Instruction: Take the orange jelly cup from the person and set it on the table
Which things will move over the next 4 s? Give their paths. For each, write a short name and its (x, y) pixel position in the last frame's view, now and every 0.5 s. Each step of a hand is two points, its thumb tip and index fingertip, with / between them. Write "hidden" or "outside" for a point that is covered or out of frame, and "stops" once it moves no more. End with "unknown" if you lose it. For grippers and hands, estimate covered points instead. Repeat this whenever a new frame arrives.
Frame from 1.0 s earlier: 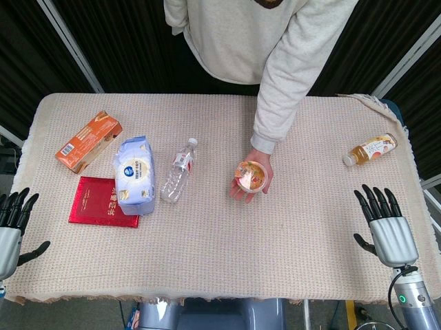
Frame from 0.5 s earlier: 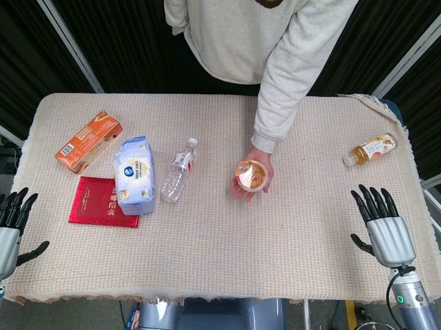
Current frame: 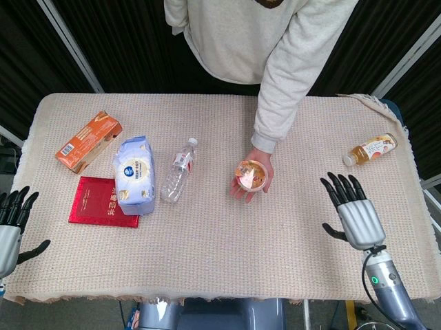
orange jelly cup: (252, 176) (252, 177) (252, 177) (252, 179) (253, 186) (282, 201) (313, 216) (295, 207) (293, 204)
right robot hand: (323, 224)/(321, 179) (280, 204)/(274, 161) (247, 201)/(241, 163) (243, 198)/(238, 170) (242, 201)/(239, 179) (271, 213)/(269, 192) (303, 232)/(303, 209) (298, 242)/(293, 206) (322, 232)/(312, 192)

